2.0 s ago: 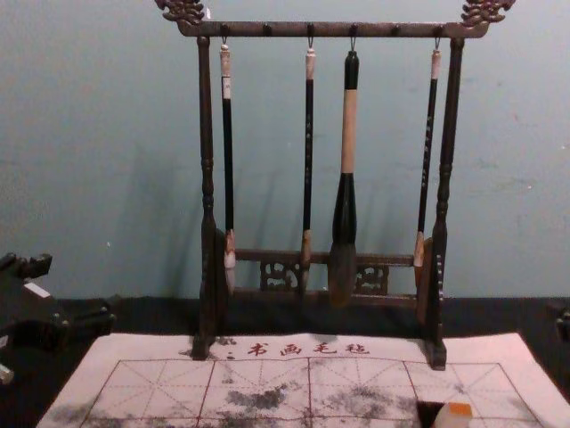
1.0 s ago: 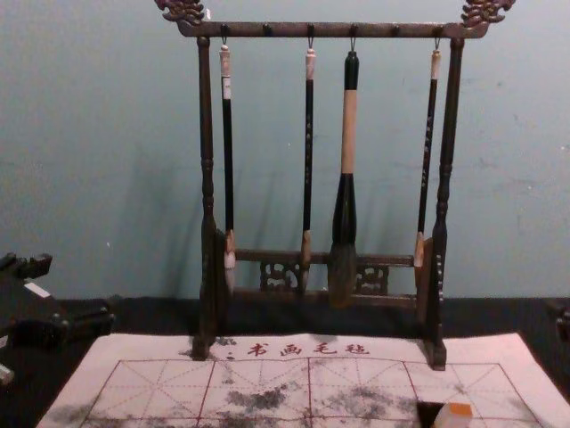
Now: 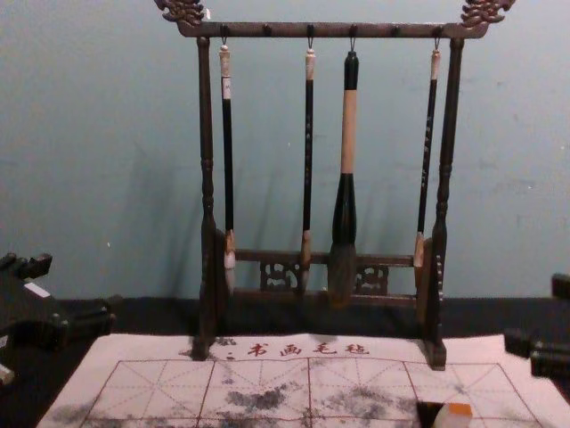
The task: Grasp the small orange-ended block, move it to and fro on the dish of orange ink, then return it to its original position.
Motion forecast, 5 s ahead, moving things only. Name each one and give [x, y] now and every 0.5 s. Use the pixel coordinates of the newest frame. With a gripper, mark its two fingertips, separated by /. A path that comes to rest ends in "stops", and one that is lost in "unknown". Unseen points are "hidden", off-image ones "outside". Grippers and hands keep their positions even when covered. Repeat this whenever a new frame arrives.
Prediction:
small orange-ended block: [452, 418] [452, 418] [452, 418] [452, 418] [452, 418] [452, 418] [452, 418] [452, 416] [449, 410] [454, 378] [404, 333]
robot's right gripper: [509, 333]/[555, 279] [483, 423]/[495, 335] outside/[457, 353] outside/[442, 363] outside/[438, 372] outside/[438, 371] outside/[436, 385] [440, 415]/[440, 401] [439, 407]/[440, 395] [450, 358]/[450, 346] [400, 313]/[400, 301]

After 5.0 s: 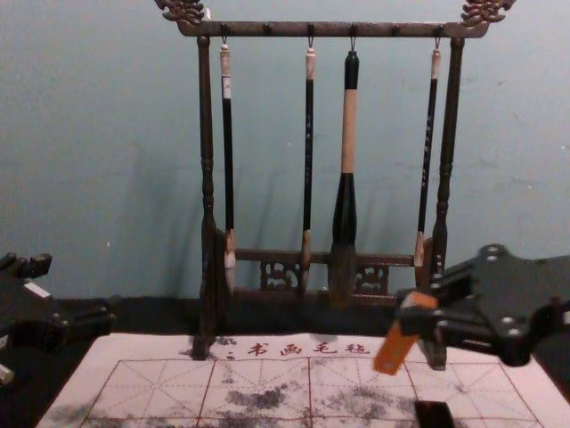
small orange-ended block: [404, 333] [322, 383] [322, 407] [329, 414] [322, 413] [323, 414] [330, 416] [340, 420] [339, 424] [319, 422] [299, 421]
robot's right gripper: [400, 313]/[400, 301] [317, 362]/[315, 349] [311, 402]/[308, 388] [315, 416]/[312, 402] [309, 413]/[306, 400] [306, 417]/[303, 403] [315, 419]/[312, 406] [328, 426]/[324, 411] outside outside outside/[275, 425]

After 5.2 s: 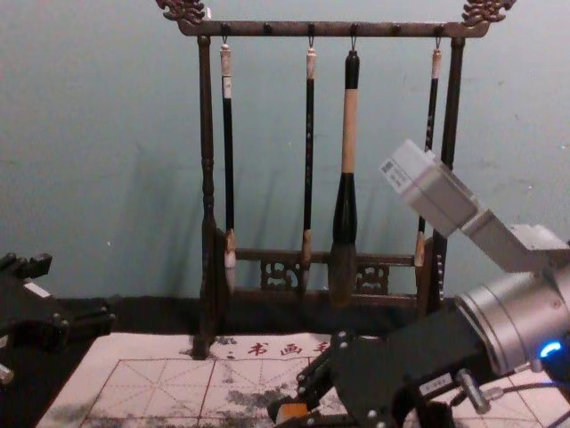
small orange-ended block: [291, 420] [306, 415] [325, 416] [338, 419] [337, 424] [322, 424] [304, 421] [301, 418] [317, 417] [327, 418] [341, 420]
robot's right gripper: outside/[274, 416] [292, 418]/[289, 404] [312, 418]/[309, 404] outside/[322, 415] outside outside outside/[272, 426] [286, 425]/[283, 411] [304, 426]/[301, 411] [312, 426]/[309, 411] outside/[324, 416]

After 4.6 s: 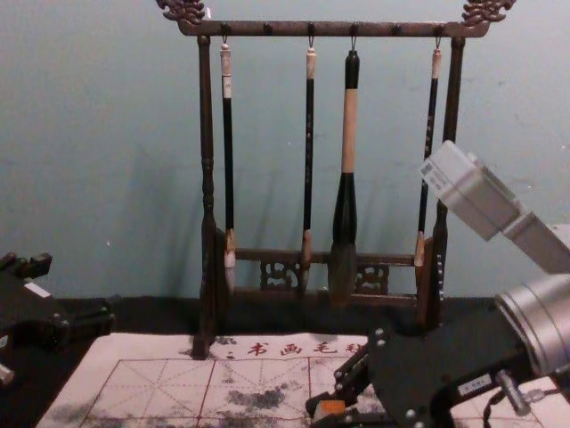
small orange-ended block: [329, 418] [345, 421] hidden hidden [296, 424] [303, 417] [319, 416] [322, 417] [320, 398] [374, 353] [442, 349]
robot's right gripper: [315, 426]/[312, 412] outside/[327, 417] outside outside outside/[276, 426] [289, 423]/[286, 409] [305, 422]/[302, 407] [308, 425]/[305, 410] [312, 384]/[310, 369] [354, 332]/[352, 317] [434, 333]/[432, 319]

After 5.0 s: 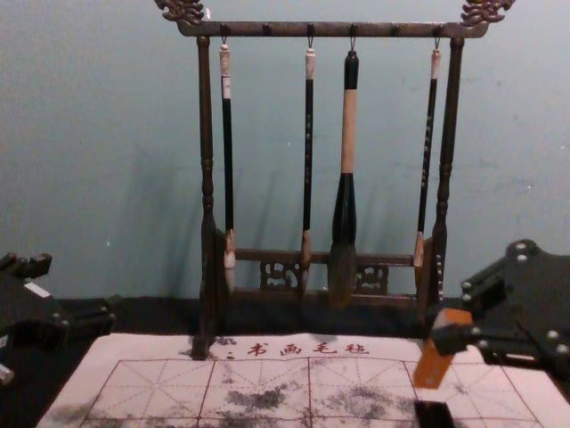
small orange-ended block: [442, 349] [462, 375] [451, 379] [445, 390] [443, 403] [442, 408] [447, 415] stops
robot's right gripper: [434, 333]/[432, 319] [454, 360]/[452, 346] [444, 363]/[442, 350] [435, 373]/[434, 360] [435, 394]/[433, 380] [431, 399]/[430, 386] [429, 405]/[427, 380] [430, 426]/[423, 362] [413, 360]/[420, 285] [460, 298]/[515, 264] [476, 331]/[539, 305]

